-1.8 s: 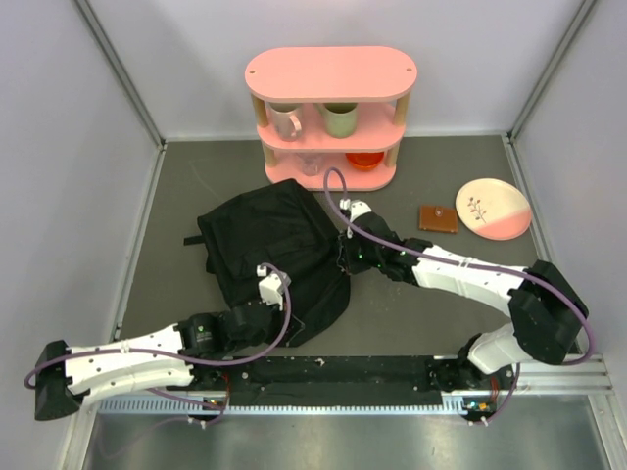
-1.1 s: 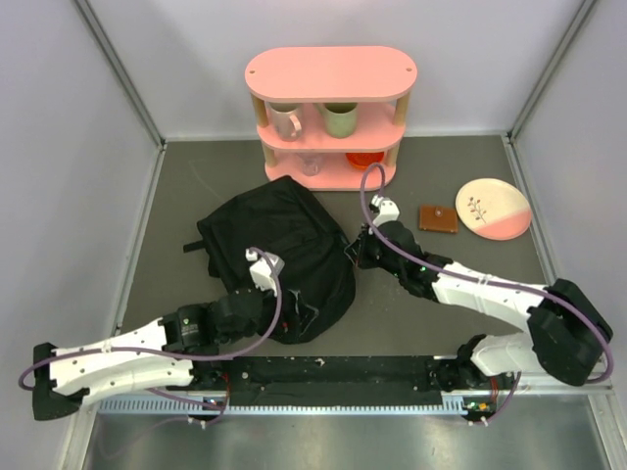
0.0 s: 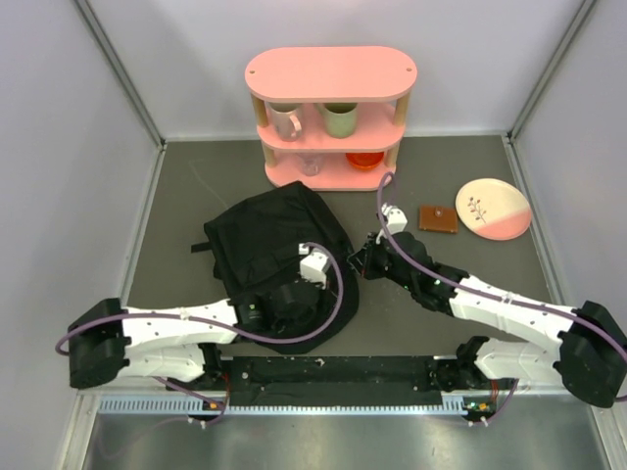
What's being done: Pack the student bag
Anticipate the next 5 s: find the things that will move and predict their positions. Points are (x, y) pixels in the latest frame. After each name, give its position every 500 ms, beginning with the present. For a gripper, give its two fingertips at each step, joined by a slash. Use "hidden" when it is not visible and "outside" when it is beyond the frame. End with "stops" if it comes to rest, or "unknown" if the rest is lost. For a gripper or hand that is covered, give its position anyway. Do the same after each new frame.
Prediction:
black backpack: (282, 265) (280, 274) (280, 278) (282, 275) (281, 277) (280, 279) (281, 283) (281, 286) (283, 287) (284, 289) (300, 287)
robot's left gripper: (336, 299)/(336, 299) (324, 321)/(324, 321) (310, 329)/(315, 332) (305, 299)/(335, 314) (330, 292)/(349, 299) (339, 307)/(339, 307) (335, 322)/(335, 322) (333, 326)/(333, 326) (317, 334)/(336, 348) (274, 297)/(305, 305) (244, 292)/(278, 294)
robot's right gripper: (350, 257)/(350, 257) (338, 258)/(338, 258) (337, 264)/(337, 264) (347, 261)/(347, 261) (349, 260)/(349, 260) (342, 265)/(342, 265) (336, 274)/(336, 274) (343, 271)/(343, 271) (344, 258)/(362, 258) (338, 269)/(360, 270) (344, 287)/(344, 287)

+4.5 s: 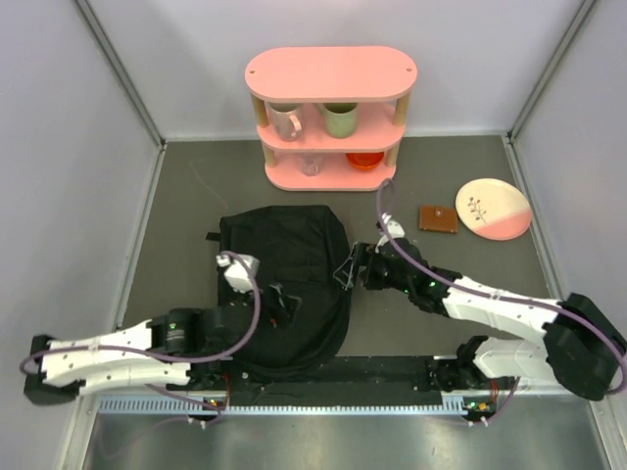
black backpack: (284, 289) (302, 287) (320, 284) (331, 283) stops
robot's left gripper: (267, 293)/(298, 299) (244, 292)/(278, 293) (268, 272)/(302, 278) (289, 252)/(322, 259) (330, 238)/(361, 246) (353, 253)/(374, 259) (358, 257)/(367, 259) (362, 259)/(362, 259) (359, 260)/(359, 260) stops
robot's right gripper: (336, 274)/(358, 275) (346, 286)/(346, 286) (383, 282)/(403, 290) (392, 271)/(417, 280) (389, 283)/(413, 292) (385, 291)/(407, 300) (384, 292)/(407, 302) (383, 292)/(406, 301) (388, 267)/(407, 281) (378, 264)/(394, 276) (385, 271)/(385, 271)

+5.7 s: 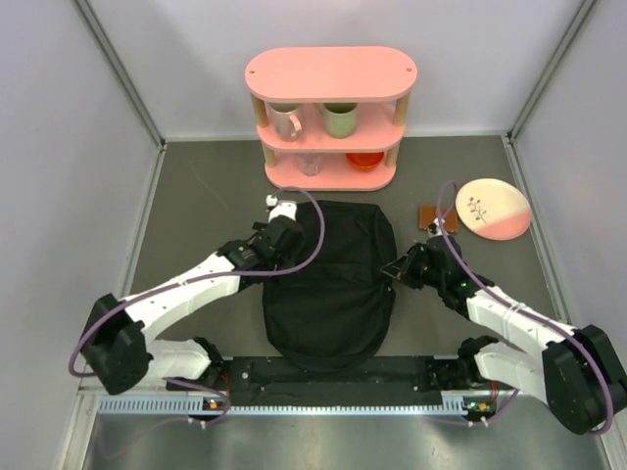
brown leather wallet: (438, 218) (438, 218) (438, 218) (438, 218) (438, 220) (437, 226) (435, 266) stops
robot's left gripper: (287, 258)/(287, 258) (260, 260)/(278, 260) (233, 251)/(267, 250) (241, 249)/(277, 249) (249, 251)/(283, 251) (272, 244)/(303, 247) (328, 225)/(359, 234) (398, 234)/(425, 246) (412, 253)/(438, 260) (411, 261)/(434, 266) (416, 265)/(426, 266)
robot's right gripper: (386, 269)/(386, 269) (383, 266)/(391, 271) (401, 249)/(421, 263) (435, 218)/(457, 238) (417, 189)/(442, 201) (415, 209)/(439, 220) (417, 244)/(440, 260) (468, 253)/(483, 275) (456, 266)/(466, 283) (451, 266)/(458, 277) (449, 267)/(452, 273)

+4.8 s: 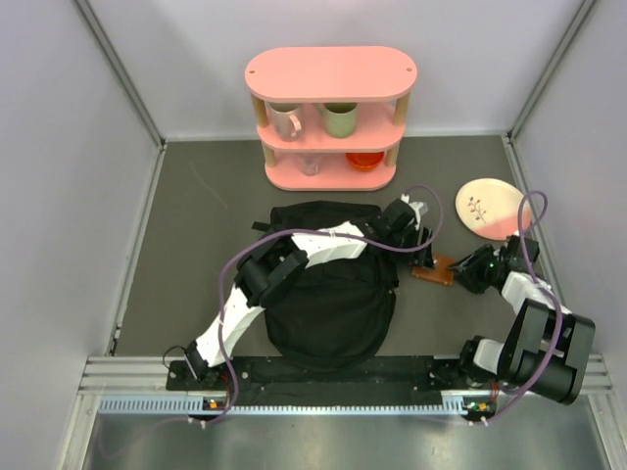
brown leather wallet: (434, 268) (433, 264) (434, 263) (435, 263) (430, 239) (414, 229) (406, 230) (387, 237) (380, 245) (380, 253) (386, 254)
robot's left gripper: (414, 264)/(433, 267) (415, 264)/(420, 265) (415, 265)/(420, 265) (410, 262)/(429, 265) (374, 223)/(401, 227) (382, 227)/(400, 230) (397, 227)/(403, 228) (387, 234)/(388, 234) (372, 241)/(372, 241) (376, 249)/(376, 249) (378, 248)/(379, 249)
robot's right gripper: (449, 268)/(454, 276) (451, 267)/(452, 268) (448, 259)/(450, 261) (451, 262)/(451, 262) (451, 241)/(451, 241) (429, 229)/(429, 229) (426, 229)/(426, 229) (424, 228)/(429, 241) (401, 251)/(408, 254) (393, 253)/(396, 254) (392, 255)/(392, 255)

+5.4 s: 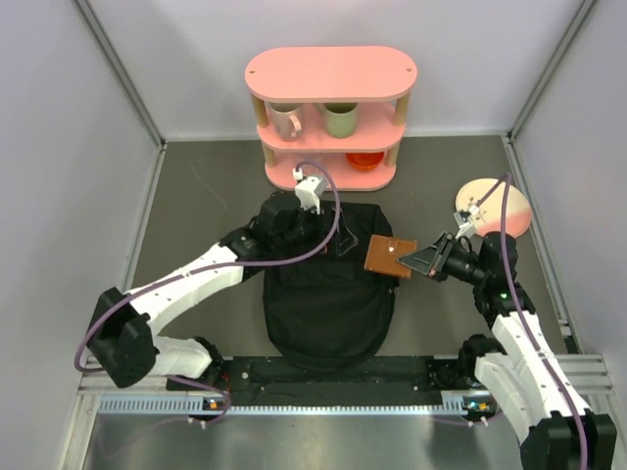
black backpack: (329, 283) (329, 283) (329, 285) (330, 292) (333, 292) (334, 291) (334, 290) (332, 290) (332, 290) (332, 290) (340, 290)
brown leather wallet: (391, 257) (401, 258) (401, 259) (401, 264) (401, 265) (387, 272) (362, 292) (349, 296) (345, 288) (341, 279) (355, 269)
robot's left gripper: (327, 231)/(354, 239) (301, 243)/(328, 252) (311, 259)/(331, 273) (317, 269)/(330, 277) (326, 267)/(326, 267) (329, 253)/(329, 253) (329, 252)/(329, 252) (323, 252)/(323, 252) (328, 255)/(328, 255) (327, 252)/(327, 252) (316, 256)/(334, 257)
robot's right gripper: (399, 259)/(399, 259) (409, 262)/(409, 262) (409, 263)/(409, 263) (409, 266)/(409, 266) (409, 268)/(409, 268) (399, 271)/(399, 271) (369, 293)/(369, 293) (359, 299)/(359, 299) (350, 289)/(350, 289) (341, 285)/(341, 285) (362, 264)/(362, 264)

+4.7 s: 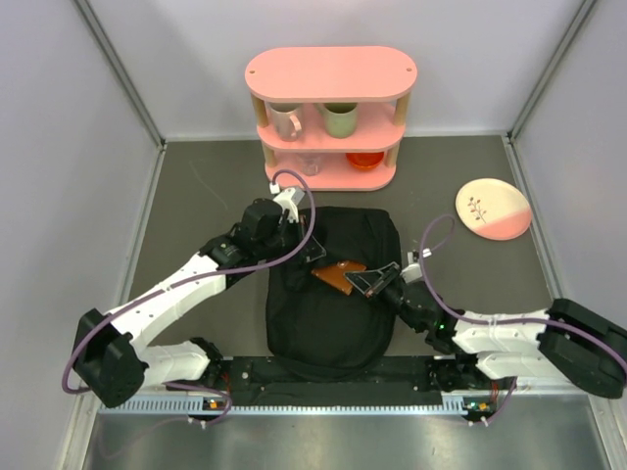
black backpack: (332, 290) (346, 289) (346, 289) (346, 288) (346, 283) (347, 280) (347, 279) (344, 276) stops
brown leather wallet: (339, 275) (362, 269) (349, 267) (350, 260) hidden hidden hidden (342, 249) (341, 248) stops
robot's left gripper: (324, 252)/(324, 252) (317, 259)/(336, 260) (313, 258)/(333, 260) (291, 253)/(316, 256) (284, 258)/(311, 260) (282, 258)/(310, 261) (282, 260)/(309, 263) (281, 264)/(308, 266) (281, 266)/(308, 268) (280, 266)/(308, 267) (275, 264)/(304, 264)
robot's right gripper: (346, 273)/(346, 273) (366, 266)/(366, 266) (343, 262)/(343, 262) (345, 249)/(345, 249) (326, 243)/(329, 246) (334, 257)/(335, 258) (334, 248)/(334, 248) (331, 243)/(337, 249) (345, 250)/(351, 256) (336, 248)/(337, 249) (338, 255)/(347, 261)

